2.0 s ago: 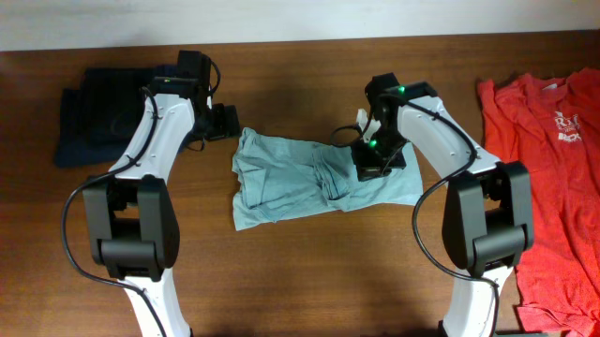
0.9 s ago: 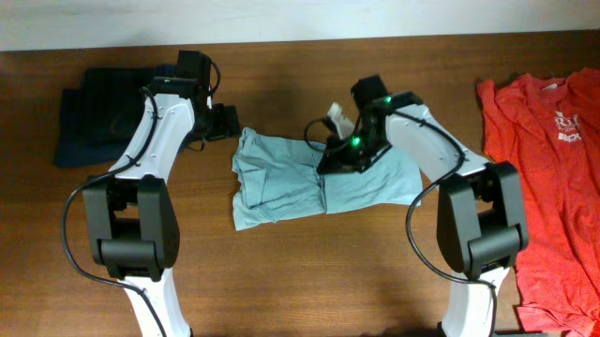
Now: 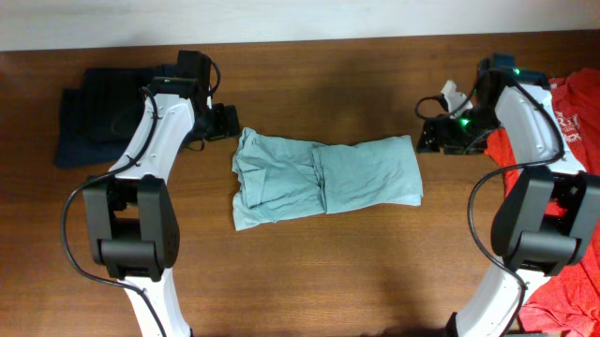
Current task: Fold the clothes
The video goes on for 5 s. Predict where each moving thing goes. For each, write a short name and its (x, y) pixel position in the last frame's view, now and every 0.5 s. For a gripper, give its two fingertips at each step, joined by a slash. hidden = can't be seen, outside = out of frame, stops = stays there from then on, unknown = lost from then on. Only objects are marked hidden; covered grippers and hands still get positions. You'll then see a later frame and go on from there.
light blue shirt: (320, 178) (329, 177) (338, 175) (347, 174) (406, 169) (408, 169) (391, 170) (386, 170) stops
robot's right gripper: (418, 150)/(444, 152) (405, 169)/(425, 169) (403, 169)/(403, 169) (436, 154)/(436, 154) (499, 144)/(500, 144) (466, 135)/(466, 135) (400, 141)/(400, 141) (375, 150)/(377, 149) (337, 154)/(352, 144) (369, 157)/(378, 155) (355, 197)/(360, 196)

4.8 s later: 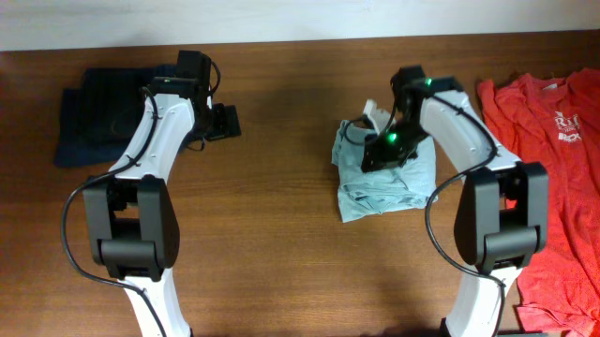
light blue shirt: (384, 170) (384, 170) (384, 170) (384, 170) (384, 170) (384, 170) (382, 173) (380, 174) (379, 175) (381, 183) (382, 183)
robot's right gripper: (362, 172)/(368, 171) (349, 209)/(352, 209) (351, 129)/(353, 129) (338, 152)/(342, 152) (384, 120)/(388, 121) (406, 147)/(410, 148) (403, 160)/(406, 160) (405, 167)/(408, 168) (399, 194)/(402, 194) (412, 182)/(413, 182) (429, 160)/(431, 160)

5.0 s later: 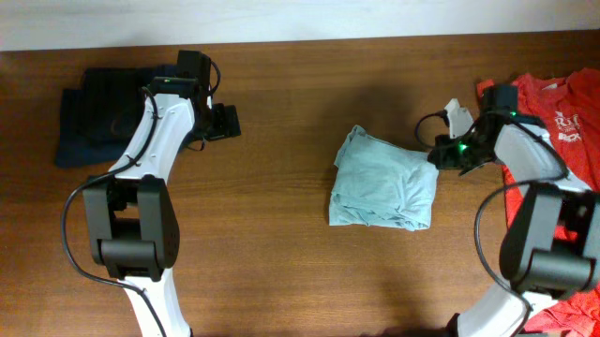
robot's left gripper: (191, 141)/(231, 131) (191, 140)/(231, 131) (191, 140)/(231, 131) (191, 141)/(231, 131) (191, 140)/(231, 131) (191, 141)/(231, 131) (191, 140)/(231, 131) (191, 140)/(231, 131) (191, 140)/(231, 131) (191, 132)/(232, 122) (209, 131)/(248, 120)
robot's right gripper: (429, 160)/(431, 160) (432, 149)/(433, 149) (382, 127)/(384, 127) (372, 147)/(374, 147) (371, 118)/(372, 118) (346, 150)/(352, 148) (357, 154)/(365, 152) (360, 199)/(368, 197) (362, 183)/(368, 182) (461, 147)/(505, 161) (500, 157)/(544, 180)

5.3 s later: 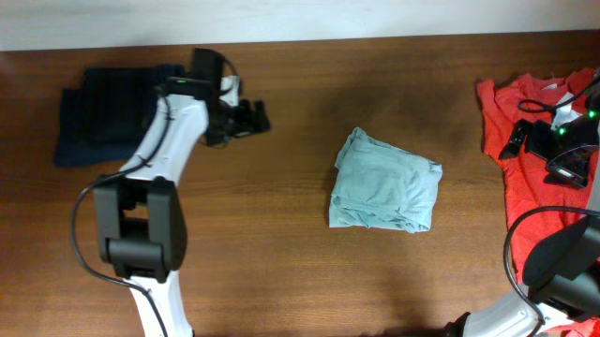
light blue shirt: (383, 184) (383, 184) (383, 184) (383, 184) (376, 181) (372, 179) (371, 179) (370, 179) (369, 179) (362, 177) (346, 129)
robot's left gripper: (232, 136)/(269, 126) (310, 163)/(351, 174) (330, 186)/(370, 202) (338, 194)/(361, 203) (345, 196)/(347, 197) (319, 173)/(359, 187) (307, 165)/(347, 167) (317, 163)/(355, 164) (325, 176)/(358, 181) (335, 179)/(337, 179) (330, 120)/(333, 120)

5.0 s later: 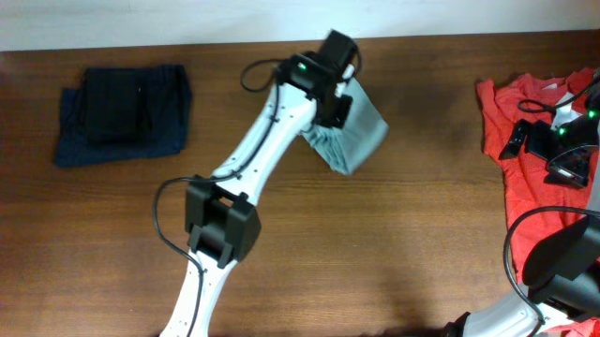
light blue shirt: (345, 125) (266, 73) (175, 48) (118, 60) (114, 76) (118, 87) (120, 94) (114, 97) stops
robot's left gripper: (328, 116)/(330, 117) (257, 56)/(260, 56) (147, 41)/(150, 40) (92, 37)/(94, 35) (96, 64)/(98, 61) (103, 83)/(105, 80) (106, 117)/(134, 83) (79, 89)/(108, 51) (106, 70)/(106, 70) (120, 100)/(120, 100) (139, 123)/(139, 123)

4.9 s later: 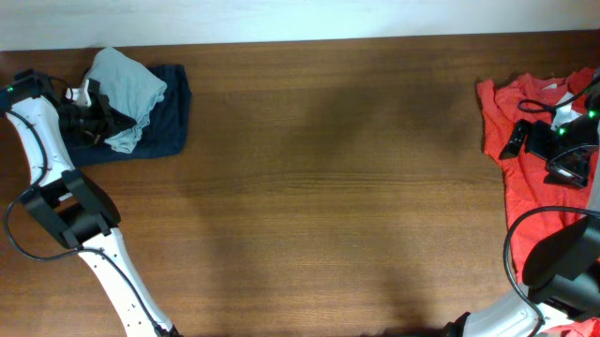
robot's left gripper: (138, 123)/(138, 123) (138, 107)/(139, 107) (108, 64)/(109, 61) (114, 67)/(116, 64) (125, 76)/(127, 73) (137, 23)/(140, 19) (166, 52)/(196, 28) (167, 56)/(198, 32) stops
robot's right gripper: (500, 157)/(544, 180) (500, 157)/(544, 180) (500, 157)/(544, 180) (500, 157)/(544, 180) (500, 157)/(544, 180) (500, 157)/(544, 180) (500, 157)/(544, 180) (500, 157)/(544, 180) (499, 157)/(543, 179) (477, 142)/(531, 154) (444, 192)/(508, 176)

